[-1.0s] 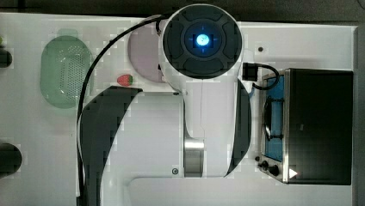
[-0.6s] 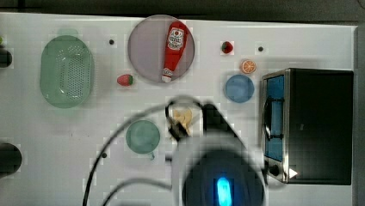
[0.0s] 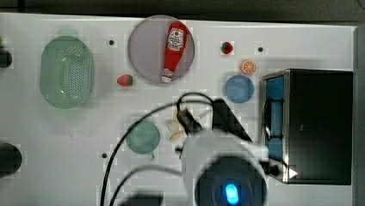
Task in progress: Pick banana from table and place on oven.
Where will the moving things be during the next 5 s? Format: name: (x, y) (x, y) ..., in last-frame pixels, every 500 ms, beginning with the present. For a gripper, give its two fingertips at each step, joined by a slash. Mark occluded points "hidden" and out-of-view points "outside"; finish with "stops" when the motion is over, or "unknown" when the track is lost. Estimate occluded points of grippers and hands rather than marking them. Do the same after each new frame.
peeled toy banana: (181, 123) (181, 123) (181, 123) hidden hidden hidden (208, 92) (251, 103) hidden hidden hidden
gripper: (210, 152)/(189, 121) (199, 143)/(183, 120) (194, 135)/(179, 116) (193, 132)/(179, 113) (183, 129)/(175, 120) (186, 122)/(180, 115) (197, 108)/(189, 96) (251, 117)/(242, 100) (322, 132)/(313, 120) (326, 144)/(310, 129) (332, 132)/(307, 112)

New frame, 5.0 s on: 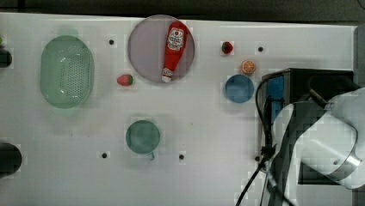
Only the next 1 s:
gripper: (331, 130)/(306, 109) (273, 122)/(247, 96) (202, 132)/(176, 95)

